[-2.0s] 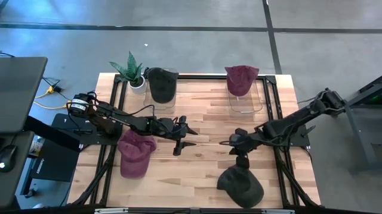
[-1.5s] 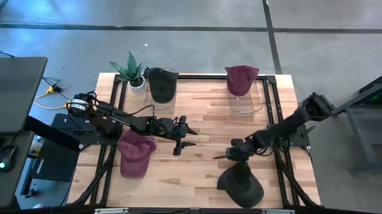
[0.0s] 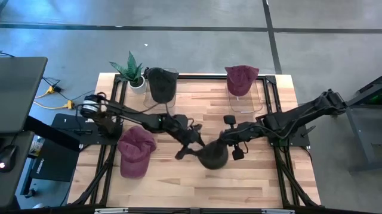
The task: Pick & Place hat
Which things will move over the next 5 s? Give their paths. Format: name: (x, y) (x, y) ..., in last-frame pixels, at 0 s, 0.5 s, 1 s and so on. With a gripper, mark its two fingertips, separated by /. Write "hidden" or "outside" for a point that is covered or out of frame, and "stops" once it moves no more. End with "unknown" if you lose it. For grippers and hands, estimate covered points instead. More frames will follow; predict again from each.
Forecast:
dark grey cap: (212, 155) (211, 152) (202, 122) (204, 124) (207, 126) (205, 126) (203, 126) (202, 125) (201, 126) (199, 126) (188, 122)
robot's left gripper: (206, 148)/(202, 156) (205, 155)/(205, 155) (204, 126)/(204, 126) (206, 121)/(206, 121) (207, 120)/(207, 120) (204, 114)/(205, 121) (188, 99)/(190, 108) (198, 101)/(200, 110) (196, 102)/(198, 112) (200, 109)/(200, 113) (189, 108)/(189, 108)
robot's right gripper: (217, 141)/(217, 141) (220, 137)/(220, 133) (220, 143)/(220, 132) (221, 141)/(222, 131) (216, 131)/(220, 125) (212, 131)/(212, 131) (213, 131)/(213, 131) (210, 135)/(210, 135) (210, 137)/(210, 136) stops

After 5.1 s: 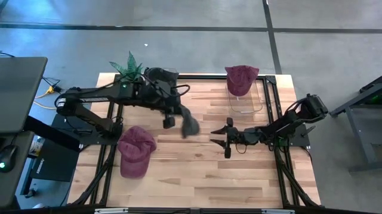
dark grey cap: (186, 121) (165, 93) (166, 115) (174, 138) (178, 162) (178, 170) (184, 171) (184, 156) (184, 137) (186, 128) (187, 126)
robot's left gripper: (185, 107)/(185, 108) (160, 84)/(160, 84) (168, 107)/(168, 107) (180, 133)/(180, 133) (185, 165)/(184, 165) (186, 163)/(186, 163) (185, 159)/(185, 159) (185, 154)/(185, 155) (177, 138)/(173, 144) (164, 115)/(165, 123) (180, 117)/(179, 124)
robot's right gripper: (210, 140)/(211, 134) (211, 142)/(212, 134) (212, 140)/(210, 132) (212, 140)/(208, 132) (206, 157)/(198, 151) (197, 163)/(189, 158) (198, 166)/(190, 160) (194, 166)/(191, 164) (189, 153)/(188, 152) (199, 139)/(199, 138) (197, 139)/(197, 139)

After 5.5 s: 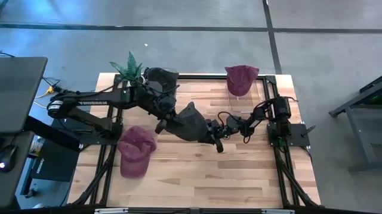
dark grey cap: (187, 124) (170, 99) (161, 88) (161, 91) (162, 89) stops
maroon cap: (136, 152) (136, 152) (136, 152) (136, 152) (136, 152) (137, 152) (137, 153) (138, 153) (144, 153) (156, 150) (169, 148)
robot's left gripper: (184, 124)/(184, 124) (165, 95)/(165, 95) (160, 82)/(160, 82) (163, 89)/(163, 89) (164, 75)/(163, 80) (153, 73)/(155, 81) (142, 102)/(146, 110) (136, 134)/(138, 142) (173, 138)/(174, 146) (183, 126)/(185, 135) (169, 127)/(171, 135)
robot's right gripper: (198, 141)/(197, 140) (199, 140)/(199, 137) (199, 140)/(199, 136) (199, 140)/(199, 137) (199, 140)/(199, 137) (199, 140)/(199, 137) (199, 140)/(199, 137) (198, 140)/(199, 136) (197, 141)/(197, 137) (194, 148)/(195, 142) (187, 147)/(190, 140)

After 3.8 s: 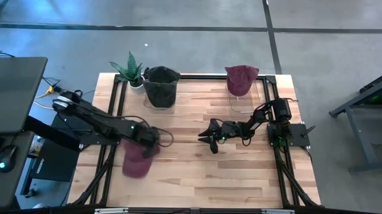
maroon cap: (139, 154) (152, 151) (164, 149) (174, 148) (186, 147) (200, 149) (203, 148) (202, 147) (205, 155) (202, 162) (196, 162)
robot's left gripper: (150, 137)/(152, 145) (191, 131)/(192, 140) (168, 124)/(171, 132) (169, 130)/(171, 135) (187, 133)/(187, 134) (192, 144)/(190, 150) (193, 135)/(190, 146) (199, 138)/(196, 148) (206, 146)/(201, 153) (197, 163)/(196, 163) (201, 153)/(201, 153)
robot's right gripper: (198, 140)/(198, 136) (198, 143)/(199, 139) (187, 148)/(190, 139) (191, 139)/(191, 139) (201, 145)/(201, 145) (213, 153)/(213, 153) (213, 152)/(213, 152) (212, 150)/(212, 149) (214, 151)/(214, 151) (220, 156)/(219, 155) (216, 152)/(211, 140)

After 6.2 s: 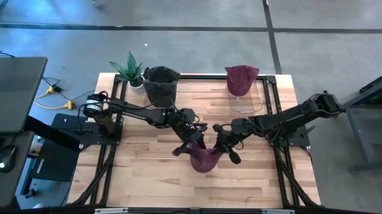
maroon cap: (205, 157) (211, 160) (217, 163) (217, 163) (216, 164) (213, 166) (211, 165) (210, 162) (215, 162) (217, 159) (212, 157)
robot's left gripper: (206, 153)/(199, 160) (192, 164)/(188, 166) (209, 150)/(205, 155) (217, 138)/(210, 151) (214, 162)/(204, 168) (206, 167)/(205, 167) (211, 160)/(209, 161) (217, 156)/(209, 164) (215, 160)/(209, 165) (215, 155)/(215, 156) (208, 150)/(208, 150)
robot's right gripper: (210, 154)/(210, 154) (221, 160)/(221, 159) (220, 159)/(220, 158) (220, 158)/(220, 158) (221, 158)/(221, 158) (227, 166)/(226, 164) (225, 162)/(224, 162) (221, 155)/(221, 154) (225, 155)/(225, 155) (230, 159)/(230, 158) (229, 160)/(226, 153)

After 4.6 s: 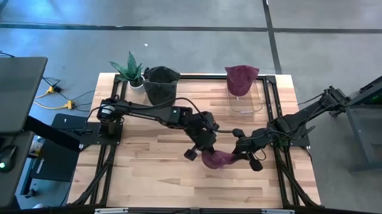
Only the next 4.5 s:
maroon cap: (218, 158) (211, 157) (210, 162) (214, 164) (217, 162) (217, 162) (217, 164) (218, 165) (220, 166) (218, 160)
robot's left gripper: (214, 154)/(213, 154) (207, 151)/(207, 151) (200, 161)/(199, 162) (216, 151)/(208, 162) (217, 138)/(213, 151) (215, 152)/(209, 161) (211, 165)/(201, 175) (210, 162)/(202, 172) (216, 160)/(212, 166) (212, 157)/(212, 157)
robot's right gripper: (231, 161)/(230, 158) (226, 160)/(225, 155) (224, 164)/(224, 164) (227, 158)/(227, 158) (228, 158)/(228, 158) (229, 160)/(229, 160) (234, 163)/(234, 162) stops

